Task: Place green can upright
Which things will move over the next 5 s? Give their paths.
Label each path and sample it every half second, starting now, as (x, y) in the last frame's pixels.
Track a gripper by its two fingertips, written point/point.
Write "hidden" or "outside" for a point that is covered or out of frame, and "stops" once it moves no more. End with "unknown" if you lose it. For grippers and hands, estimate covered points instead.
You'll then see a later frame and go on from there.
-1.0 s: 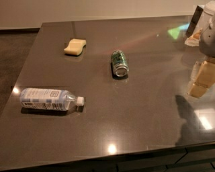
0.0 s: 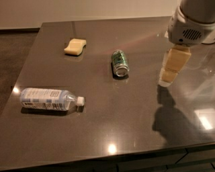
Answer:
green can: (120, 63) (120, 63) (120, 63) (120, 63) (120, 63) (120, 63) (120, 63) (120, 63) (121, 63) (121, 59) (121, 55)
robot gripper: (163, 85)/(167, 36) (141, 74)/(155, 34) (125, 69)/(151, 39) (113, 65)/(149, 43) (106, 63)/(146, 48) (102, 62)/(143, 52) (100, 62)/(141, 54) (102, 62)/(137, 57) (111, 62)/(130, 60) (112, 58)/(129, 55) (112, 54)/(127, 50)

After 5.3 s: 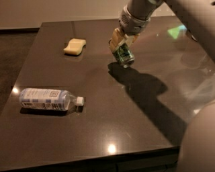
green can: (122, 52) (118, 48) (116, 46) (114, 47) (114, 49) (114, 53) (115, 56) (115, 59) (116, 62) (116, 64) (116, 65)
robot gripper: (113, 51)/(127, 47) (109, 48)/(119, 42) (107, 47)/(114, 39) (107, 48)/(113, 38) (108, 52)/(114, 40) (109, 55)/(115, 42) (110, 59)/(116, 46) (111, 62)/(116, 50) (112, 65)/(117, 54) (112, 67)/(118, 56) (112, 69)/(118, 56)

